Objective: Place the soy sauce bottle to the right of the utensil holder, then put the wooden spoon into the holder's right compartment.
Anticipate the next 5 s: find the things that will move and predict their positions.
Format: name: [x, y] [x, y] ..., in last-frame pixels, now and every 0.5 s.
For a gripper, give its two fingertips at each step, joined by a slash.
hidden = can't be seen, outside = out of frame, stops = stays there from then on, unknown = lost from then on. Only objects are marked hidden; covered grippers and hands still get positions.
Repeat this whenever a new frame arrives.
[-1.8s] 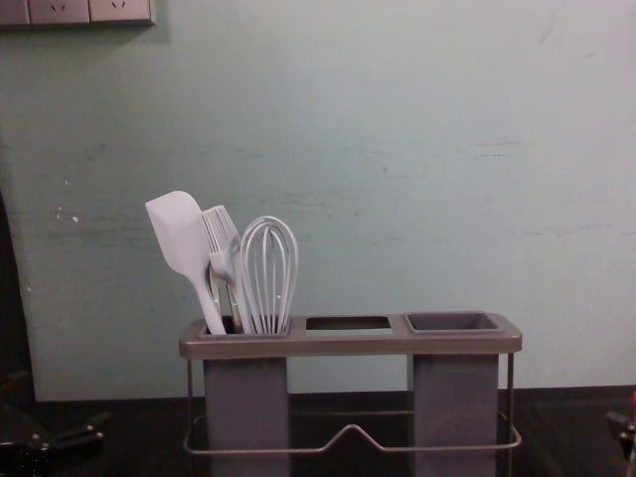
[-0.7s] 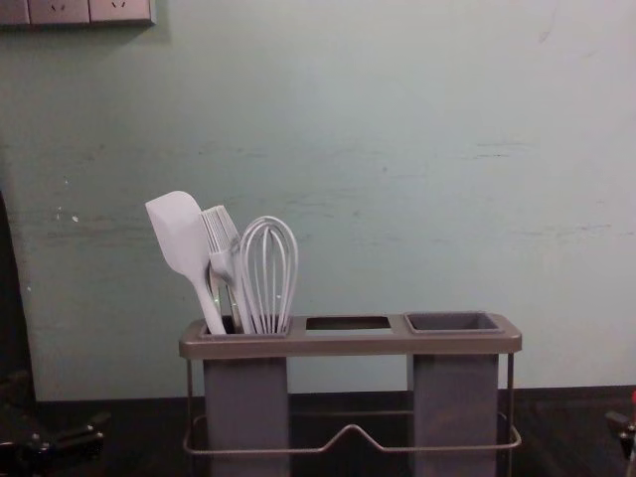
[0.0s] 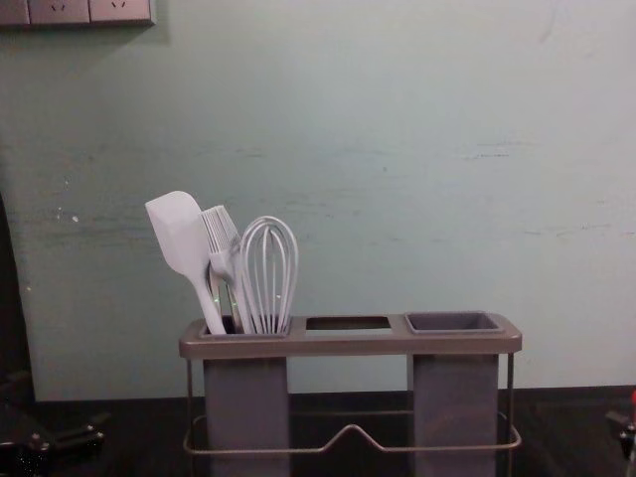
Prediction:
right gripper: [611, 418]/[634, 380] [610, 418]/[634, 380] [616, 416]/[634, 378] outside outside outside outside [612, 425]/[634, 389] [593, 418]/[634, 384] [605, 404]/[634, 374] [617, 391]/[634, 364]

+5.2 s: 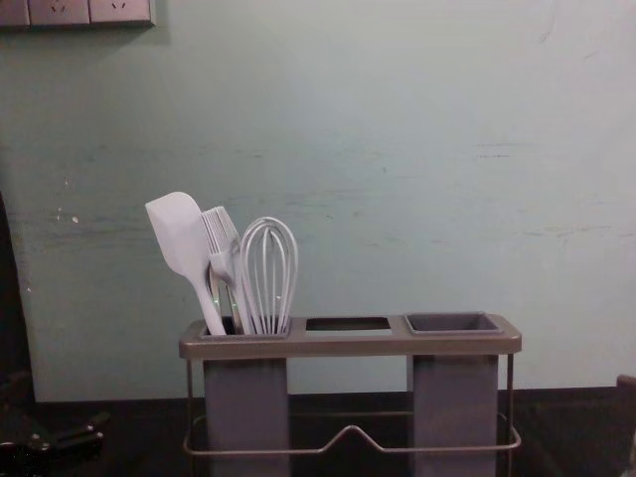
soy sauce bottle with red cap: [634, 447] [622, 430] [609, 412] [590, 398] [570, 396] [561, 401] stops
right gripper: [622, 386]/[634, 360] [602, 363]/[628, 344] [582, 341]/[621, 328] [559, 324]/[605, 315] [541, 321]/[587, 313] [531, 314]/[571, 300] [525, 305]/[577, 282] [521, 300]/[583, 270] outside outside outside

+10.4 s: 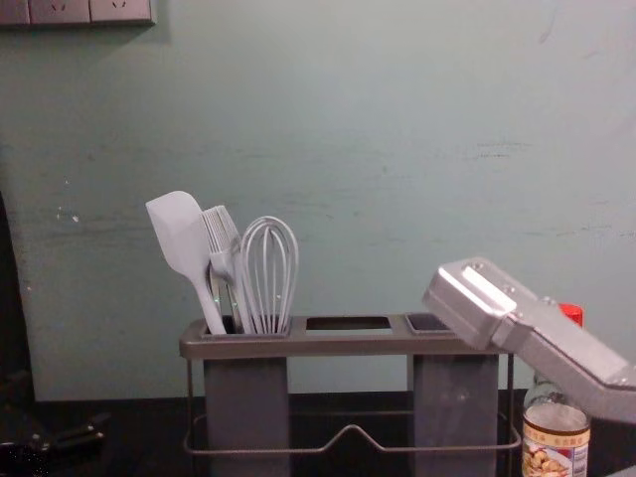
wooden spoon: hidden [477, 472] [525, 460] [534, 456] [537, 345] [540, 207] [515, 115] [469, 128] [449, 155] [451, 196] [449, 240]
right gripper: outside [422, 475]/[493, 461] [458, 460]/[533, 413] [464, 454]/[540, 399] [459, 302]/[528, 266] [455, 113]/[513, 100] [435, 2]/[486, 1] [409, 19]/[460, 12] [396, 56]/[448, 50] [400, 97]/[451, 89] [403, 128]/[458, 121]

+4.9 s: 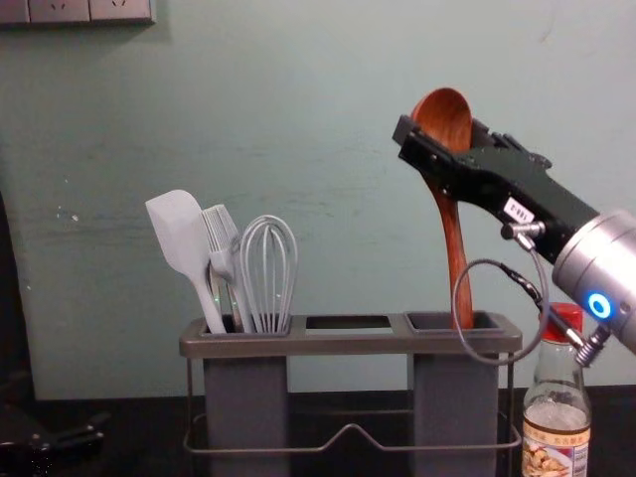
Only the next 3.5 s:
wooden spoon: [452, 229] [437, 287] [425, 333] stops
right gripper: [402, 129]/[454, 121] [407, 123]/[476, 119] [423, 130]/[506, 129] [471, 180]/[559, 174] outside outside outside [606, 364]/[634, 333]

